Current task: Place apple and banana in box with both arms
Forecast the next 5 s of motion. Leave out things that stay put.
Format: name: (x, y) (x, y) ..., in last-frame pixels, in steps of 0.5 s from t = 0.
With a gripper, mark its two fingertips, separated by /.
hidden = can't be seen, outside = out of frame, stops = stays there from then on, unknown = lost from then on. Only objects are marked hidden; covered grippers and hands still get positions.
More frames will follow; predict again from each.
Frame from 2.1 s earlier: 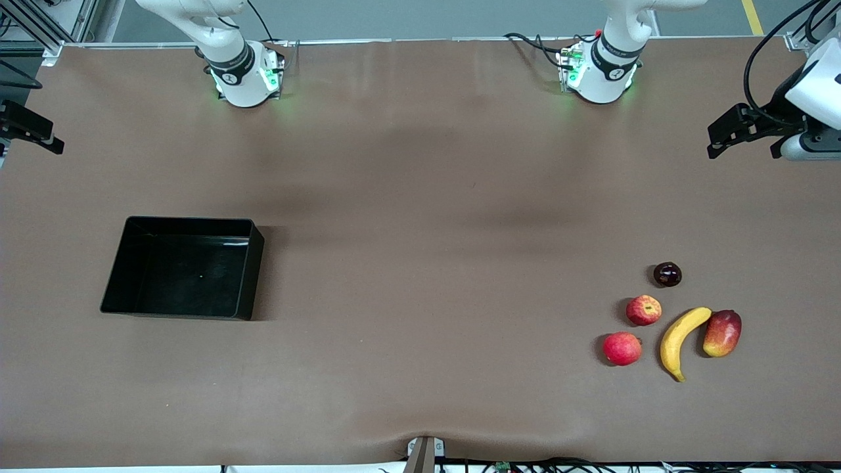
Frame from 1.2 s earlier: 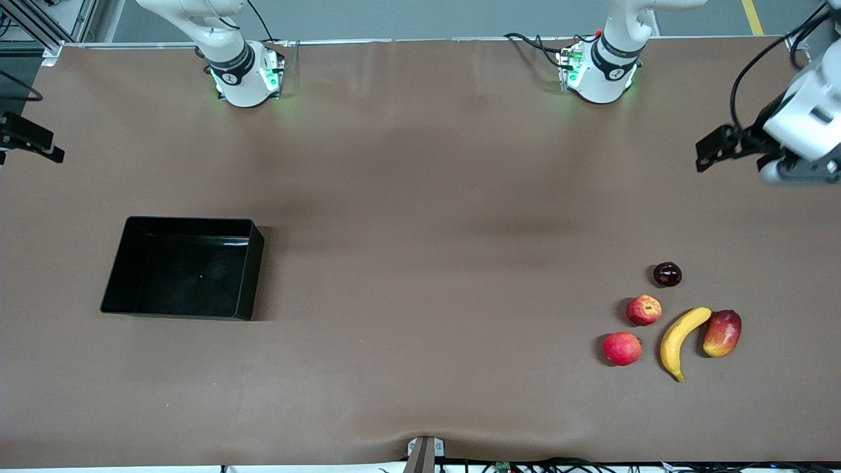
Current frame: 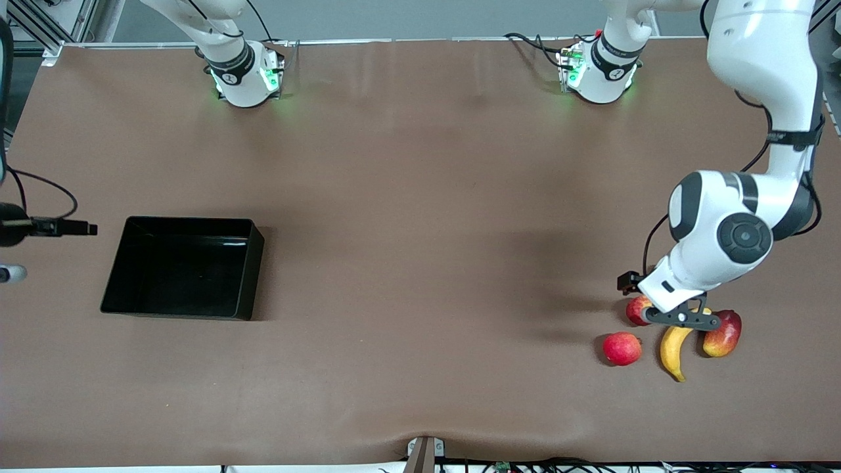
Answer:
black box: (183, 268) (183, 268) (182, 268) (180, 264) (187, 256) (223, 254) (289, 248) (349, 250) (407, 253) (466, 256) (469, 256)
red-yellow apple: (644, 310) (644, 310) (644, 310) (644, 310) (644, 310) (649, 307) (665, 297) (650, 287) (626, 279) (602, 270) (551, 258)
robot's left gripper: (626, 291)/(667, 296) (624, 305)/(663, 310) (627, 309)/(665, 314) (628, 309)/(661, 313) (632, 308)/(660, 312) (633, 308)/(662, 312) (655, 294)/(688, 298) (653, 278)/(688, 283) (636, 274)/(670, 279) (591, 265)/(624, 268) (538, 254)/(569, 255)
robot's right gripper: (52, 230)/(93, 230) (66, 275)/(102, 269) (105, 270)/(131, 267) (123, 266)/(126, 266) (127, 262)/(128, 262) (164, 253)/(166, 253) (228, 251)/(229, 251) (320, 252)/(322, 252) (386, 247)/(388, 247) (404, 248)/(415, 250) (356, 244)/(393, 252)

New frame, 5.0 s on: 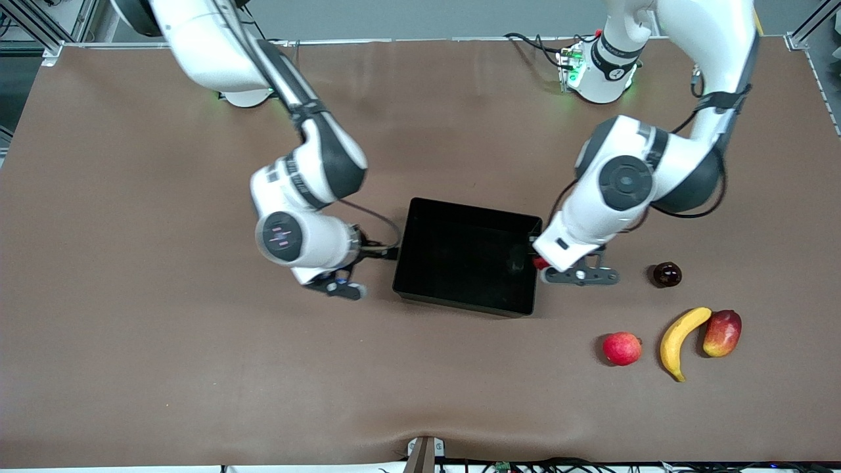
red-yellow apple: (548, 258) (495, 254) (496, 251) (495, 247) (494, 244) hidden (494, 244) stops
robot's left gripper: (535, 254)/(566, 255) (480, 253)/(509, 254) (476, 251)/(504, 254) (481, 242)/(507, 244) (478, 242)/(511, 244) (498, 258)/(539, 259) (578, 281)/(623, 287) (613, 291)/(655, 298) (628, 306)/(670, 316) (644, 319)/(682, 337) (651, 329)/(687, 351)
robot's right gripper: (353, 246)/(389, 253) (271, 257)/(311, 266) (169, 235)/(211, 246) (91, 212)/(138, 217) (20, 173)/(72, 171) (1, 157)/(57, 156) outside/(56, 157) outside/(54, 157) stops

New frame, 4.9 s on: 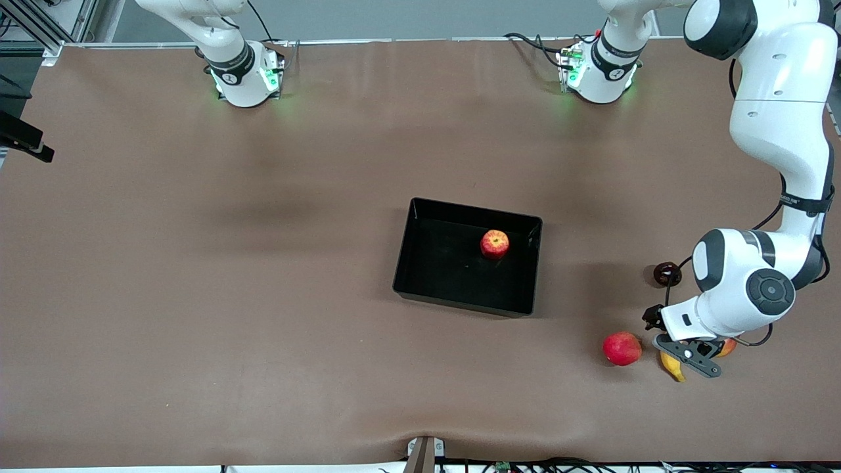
yellow banana: (678, 342) (678, 342) (677, 342) (673, 339) (673, 333) (667, 322) (629, 306) (558, 284) (486, 262) (459, 256) (447, 254)
robot's left gripper: (649, 328)/(685, 349) (652, 328)/(686, 351) (653, 332)/(680, 349) (658, 337)/(673, 346) (660, 331)/(674, 338) (655, 324)/(671, 331) (614, 311)/(630, 316) (537, 290)/(553, 292) (470, 264)/(485, 267) (438, 259)/(453, 263) (430, 254)/(444, 257)

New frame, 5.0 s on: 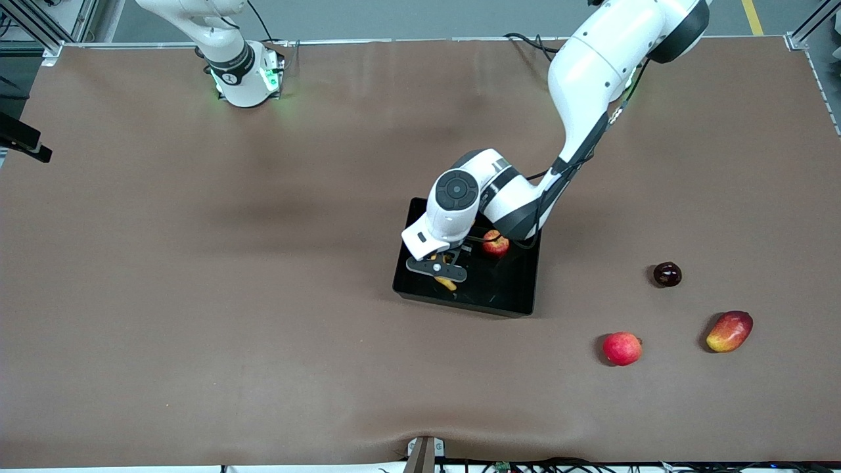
robot's left gripper: (430, 254)/(444, 257) (429, 259)/(443, 262) (425, 259)/(452, 265) (438, 276)/(477, 281) (524, 292)/(571, 294) (606, 288)/(658, 290) (653, 277)/(709, 278) (675, 259)/(733, 258) (679, 242)/(740, 241) (685, 237)/(746, 236) (683, 217)/(744, 215)

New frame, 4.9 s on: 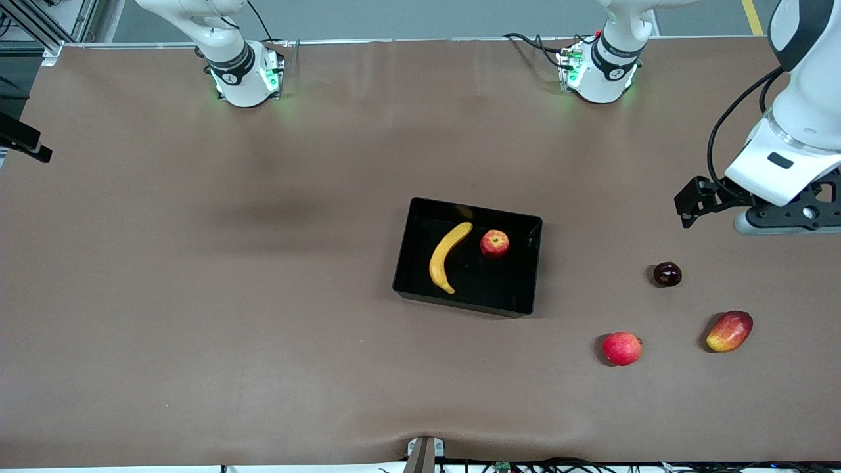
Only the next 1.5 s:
robot's left gripper: (685, 224)/(747, 222) (696, 188)/(756, 191) (698, 169)/(758, 172) (686, 163)/(743, 168)

